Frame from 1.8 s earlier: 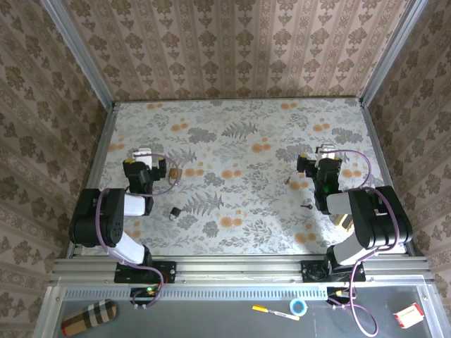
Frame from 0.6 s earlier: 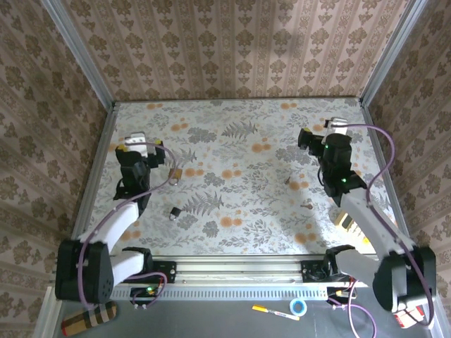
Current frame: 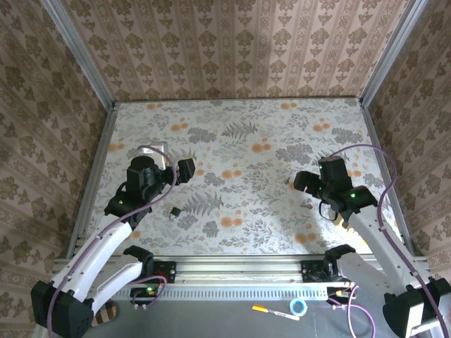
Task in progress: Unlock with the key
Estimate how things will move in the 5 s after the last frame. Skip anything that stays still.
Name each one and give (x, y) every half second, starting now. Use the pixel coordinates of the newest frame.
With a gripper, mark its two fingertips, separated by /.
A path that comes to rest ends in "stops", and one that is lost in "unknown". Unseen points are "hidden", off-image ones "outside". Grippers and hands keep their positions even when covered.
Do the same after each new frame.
small metal key: (307, 206) (307, 206) (307, 206) (307, 206) (306, 206) (305, 204) (302, 202) (288, 200) (278, 198) (275, 198) (274, 198)
robot's left gripper: (166, 160)/(190, 160) (172, 167)/(195, 168) (171, 172)/(194, 172) (169, 173)/(193, 173) (168, 173)/(192, 173) (169, 173)/(192, 173) (185, 171)/(207, 173) (203, 174)/(224, 177) (200, 173)/(222, 176) (198, 174)/(219, 177) (198, 176)/(219, 179)
robot's right gripper: (300, 179)/(321, 186) (306, 194)/(321, 199) (313, 201)/(321, 204) (312, 202)/(319, 205) (309, 204)/(315, 206) (310, 204)/(311, 204) (309, 200)/(309, 200) (286, 195)/(295, 199) (277, 192)/(284, 194) (279, 195)/(285, 196) (282, 195)/(282, 195)

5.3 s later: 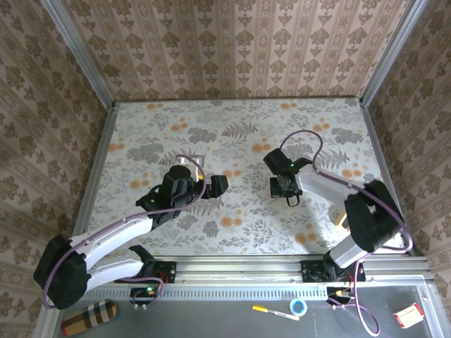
small metal key: (276, 197) (273, 195) (261, 194) (247, 194) (247, 193) (245, 192) (235, 187) (224, 176) (222, 176) (224, 177) (229, 180)
robot's left gripper: (206, 178)/(226, 179) (229, 183)/(240, 174) (251, 190)/(252, 174) (253, 190)/(252, 176) (247, 184)/(246, 176) (245, 182)/(245, 181) (228, 165)/(228, 165) (221, 162)/(221, 162) stops
robot's right gripper: (282, 192)/(283, 192) (273, 185)/(273, 185) (256, 185)/(256, 185) (247, 191)/(247, 190) (248, 194)/(248, 194) (249, 196)/(249, 196) (237, 185)/(251, 182) (224, 178)/(231, 177) (222, 178)/(226, 178) (223, 180)/(225, 181) (224, 181)/(224, 181)

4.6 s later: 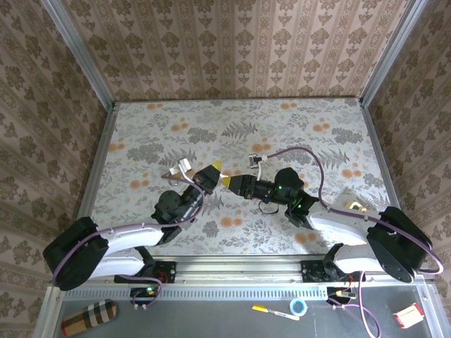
brass padlock: (175, 176) (175, 176) (175, 176) (175, 176) (175, 176) (175, 176) (175, 176) (175, 176) hidden (237, 185) (241, 191)
small metal key: (225, 177) (230, 180) (235, 184) (239, 187) (241, 188) (243, 190) (247, 189) (258, 186) (269, 187) (265, 194) (257, 192)
robot's left gripper: (220, 162)/(220, 162) (220, 163)/(220, 163) (196, 167)/(206, 160) (157, 180)/(178, 173) (160, 169)/(181, 170) (166, 174)/(184, 177) (168, 174)/(182, 176) (179, 173)/(187, 175) (220, 163)/(226, 171) (239, 178)/(240, 189) (244, 187)/(243, 198)
robot's right gripper: (223, 181)/(225, 181) (224, 182)/(224, 182) (233, 184)/(233, 184) (242, 190)/(242, 190) (244, 190)/(244, 190) (246, 193)/(246, 193) (248, 194)/(248, 194) (262, 188)/(263, 188) (271, 193)/(271, 193) (268, 198)/(268, 198) (261, 196)/(261, 196)

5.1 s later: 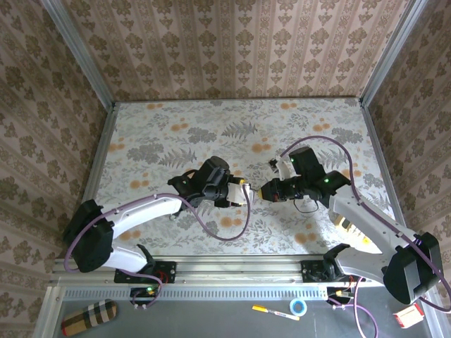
brass padlock: (242, 192) (242, 192) (243, 193) (244, 195) (246, 196) (247, 198) (246, 194) (248, 194) (249, 196) stops
robot's left gripper: (244, 187)/(243, 198) (244, 186)/(243, 197) (244, 188)/(243, 199) (245, 190)/(243, 201) (246, 193)/(244, 203) (248, 196)/(246, 206) (246, 186)/(247, 195) (250, 186)/(251, 197) (252, 193)/(253, 203) stops
robot's right gripper: (259, 195)/(259, 195) (257, 199)/(257, 199) (256, 199)/(257, 199) (255, 200)/(255, 200) (254, 201)/(254, 201) (253, 204)/(253, 204) (252, 192)/(252, 192) (254, 189)/(259, 194) (253, 189)/(260, 193) (251, 194)/(257, 196) (253, 198)/(259, 201)

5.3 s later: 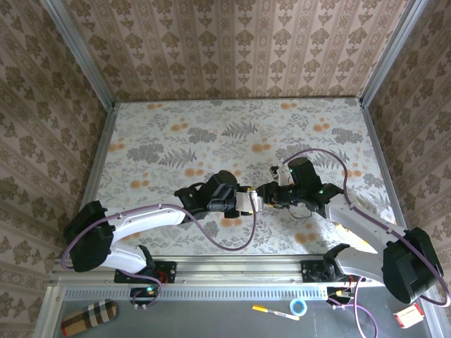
robot's left gripper: (253, 195)/(253, 206) (252, 196)/(253, 207) (234, 169)/(248, 193) (218, 183)/(232, 181) (242, 195)/(249, 181) (250, 194)/(252, 181) (251, 194)/(252, 180) (251, 191)/(252, 183) (249, 183)/(249, 181) (237, 170)/(242, 161) (198, 167)/(209, 155)
robot's right gripper: (252, 198)/(258, 200) (252, 198)/(254, 199) (255, 199)/(257, 200) (255, 193)/(257, 194) (256, 191)/(258, 190) (255, 197)/(257, 196) (261, 195)/(264, 193) (255, 203)/(257, 201) (254, 201)/(256, 200) (255, 199)/(258, 199) (267, 203)/(269, 203)

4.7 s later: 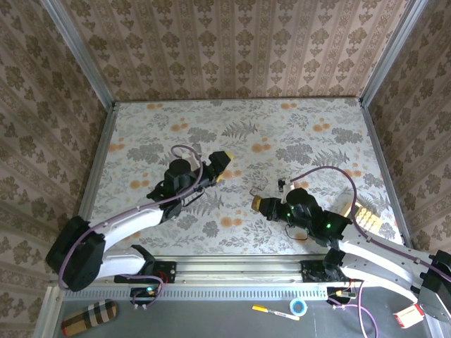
brass padlock: (256, 200) (261, 202) (265, 203) (268, 205) (268, 207) (268, 208) (268, 208) (268, 208) (268, 208) (265, 205) (262, 200)
small metal key: hidden hidden hidden hidden hidden (271, 218) (271, 218) (271, 218) (270, 218) (268, 214) (264, 209)
robot's left gripper: (225, 167)/(232, 156) (192, 169)/(205, 158) (187, 169)/(202, 159) (183, 171)/(198, 161) (181, 172)/(196, 162) (178, 172)/(193, 161) (173, 172)/(191, 164) (163, 176)/(183, 168) (161, 176)/(181, 167) (159, 176)/(178, 167) (157, 178)/(177, 170)
robot's right gripper: (259, 202)/(261, 202) (270, 206)/(273, 207) (270, 204)/(272, 206) (268, 205)/(270, 208) (268, 206)/(271, 210) (275, 208)/(283, 223) (264, 198)/(288, 205) (258, 210)/(280, 204) (261, 212)/(277, 209) (262, 211)/(273, 209) (257, 201)/(267, 200)

